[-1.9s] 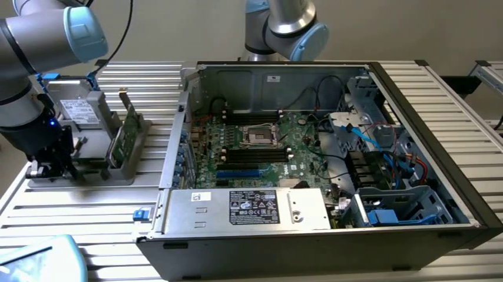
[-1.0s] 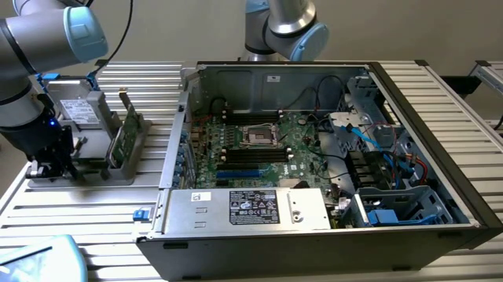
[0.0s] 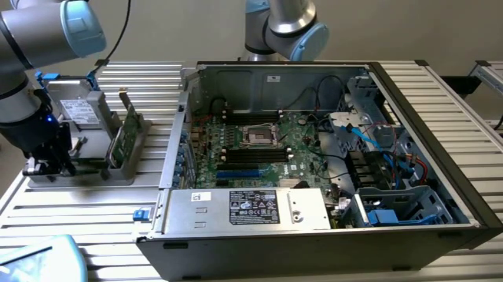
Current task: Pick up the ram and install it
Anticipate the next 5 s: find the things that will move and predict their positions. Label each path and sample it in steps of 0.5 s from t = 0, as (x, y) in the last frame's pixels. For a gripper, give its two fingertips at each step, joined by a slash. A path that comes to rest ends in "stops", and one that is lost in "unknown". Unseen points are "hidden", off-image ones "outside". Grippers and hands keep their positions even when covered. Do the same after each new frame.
green RAM stick: (65, 172) (64, 171) (61, 169) (59, 166) (56, 163) (55, 159) (55, 155) (54, 151) (58, 150) (65, 147) (71, 143)
gripper: (69, 172)/(68, 174) (68, 171)/(67, 173) (66, 169)/(66, 171) (65, 167)/(64, 169) (62, 164)/(61, 166) (59, 160)/(58, 161) (57, 154)/(56, 156) (59, 151)/(58, 152) (65, 150)/(64, 152) (71, 149)/(70, 150) (77, 144)/(76, 146)

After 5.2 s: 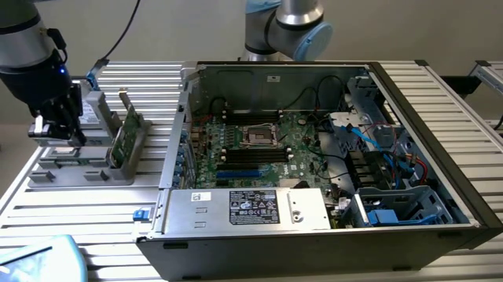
green RAM stick: (74, 141) (81, 135) (88, 128) (95, 122) (103, 115) (113, 109) (124, 103) (135, 97) (147, 93) (162, 92) (177, 92)
gripper: (79, 142)/(78, 144) (85, 137)/(85, 139) (93, 131)/(92, 133) (101, 124)/(100, 126) (110, 116)/(109, 118) (119, 108)/(118, 110) (129, 100)/(129, 102) (141, 95)/(141, 97) (156, 94)/(155, 96) (170, 94)/(170, 96) (185, 94)/(184, 96)

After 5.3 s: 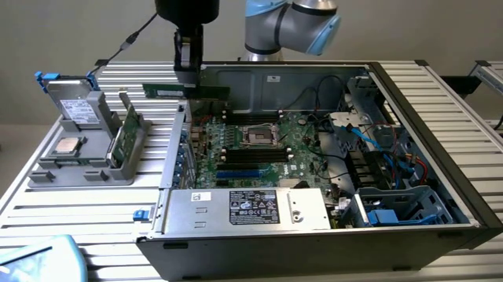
green RAM stick: (186, 92) (201, 91) (216, 91) (231, 91) (243, 92) (253, 94) (260, 96) (260, 99) (260, 103) (260, 107) (260, 110)
gripper: (193, 94)/(193, 95) (208, 94)/(207, 95) (222, 93)/(222, 95) (236, 93)/(236, 95) (250, 93)/(250, 95) (264, 96)/(264, 97) (264, 99)/(264, 100) (264, 101)/(265, 103) (265, 105)/(265, 106) (264, 108)/(265, 110) (264, 111)/(264, 113)

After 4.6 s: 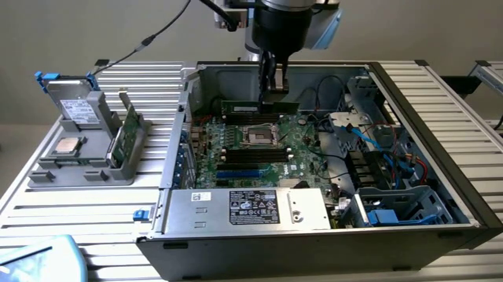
green RAM stick: (260, 108) (260, 111) (260, 113) (259, 115) (259, 118) (259, 121) (259, 124) (259, 128) (260, 131) (261, 134) (261, 136)
gripper: (264, 109)/(265, 110) (264, 112)/(264, 113) (263, 114)/(264, 115) (263, 116)/(263, 117) (262, 119)/(263, 120) (262, 122)/(262, 123) (262, 125)/(262, 127) (261, 128)/(262, 130) (264, 131)/(264, 133) (265, 134)/(265, 135) (264, 136)/(265, 138)

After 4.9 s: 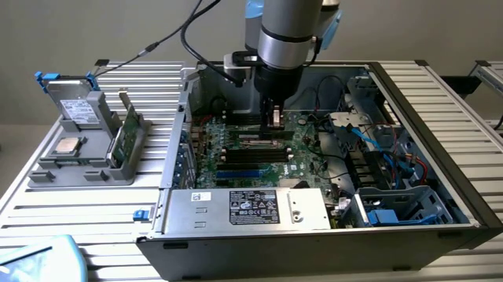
green RAM stick: (261, 136) (260, 139) (259, 141) (259, 143) (258, 145) stops
gripper: (264, 136)/(265, 137) (264, 138)/(264, 140) (263, 141)/(263, 142) (262, 144)/(263, 145) (262, 145)/(262, 146) stops

